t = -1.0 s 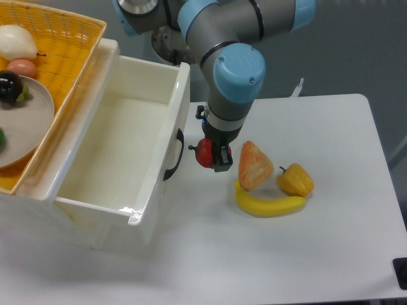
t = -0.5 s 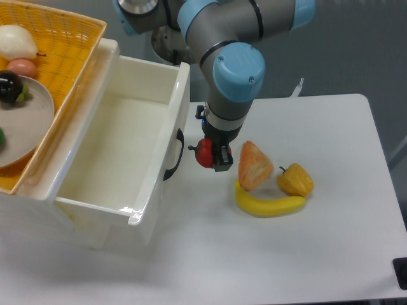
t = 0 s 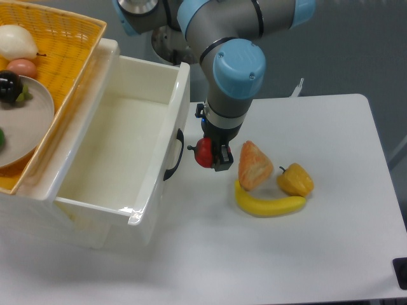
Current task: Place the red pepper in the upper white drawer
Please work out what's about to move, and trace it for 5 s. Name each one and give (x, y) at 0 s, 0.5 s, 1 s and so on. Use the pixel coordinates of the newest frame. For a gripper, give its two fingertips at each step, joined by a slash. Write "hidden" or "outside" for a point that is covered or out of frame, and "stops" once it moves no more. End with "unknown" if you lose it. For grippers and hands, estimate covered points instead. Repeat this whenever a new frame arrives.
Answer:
red bell pepper: (211, 152) (204, 151) (203, 146) (192, 136) (177, 130) (161, 129) (145, 127) (136, 127) (133, 127) (129, 127) (126, 127)
gripper: (211, 165)/(206, 141) (204, 163)/(195, 139) (206, 160)/(197, 136) (194, 149)/(183, 125) (178, 144)/(169, 119) (159, 143)/(152, 118) (142, 141)/(137, 116) (136, 141)/(132, 115) (133, 140)/(130, 115) (128, 141)/(125, 115) (126, 140)/(125, 114)

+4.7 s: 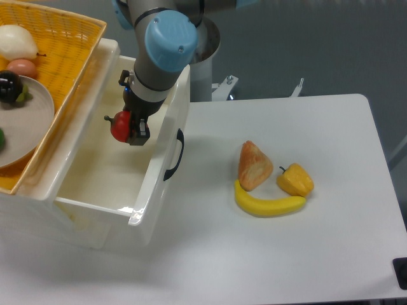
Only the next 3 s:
red bell pepper: (127, 126) (125, 127) (122, 128) (124, 135) (140, 137) (150, 135) (148, 137)
gripper: (126, 141)/(125, 114) (126, 141)/(125, 114) (120, 141)/(119, 113) (120, 143)/(119, 114) (118, 143)/(118, 112) (129, 144)/(126, 108) (130, 144)/(123, 109)

